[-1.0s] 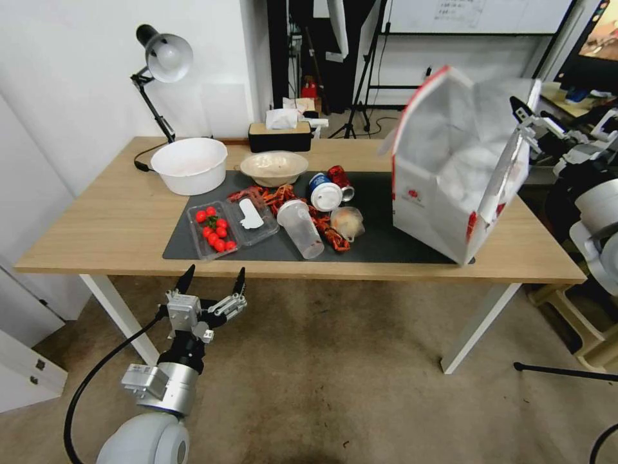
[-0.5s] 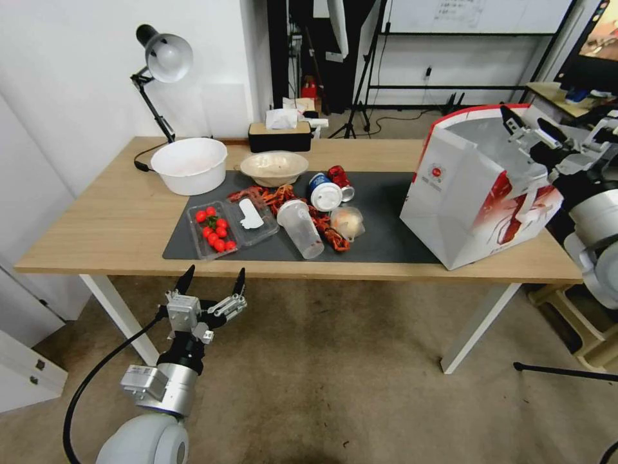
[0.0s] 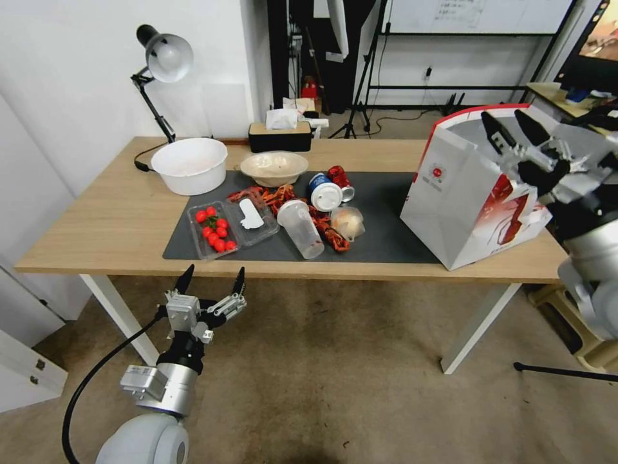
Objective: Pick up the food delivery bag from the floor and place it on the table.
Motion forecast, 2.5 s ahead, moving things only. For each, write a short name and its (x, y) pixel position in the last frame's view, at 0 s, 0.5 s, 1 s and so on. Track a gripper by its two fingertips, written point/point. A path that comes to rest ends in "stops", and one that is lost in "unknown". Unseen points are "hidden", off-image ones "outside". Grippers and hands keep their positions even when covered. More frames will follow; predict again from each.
robot's right gripper: (514, 115)/(482, 121) (480, 192)/(431, 216) (505, 242)/(450, 253) (505, 274)/(450, 278) stops

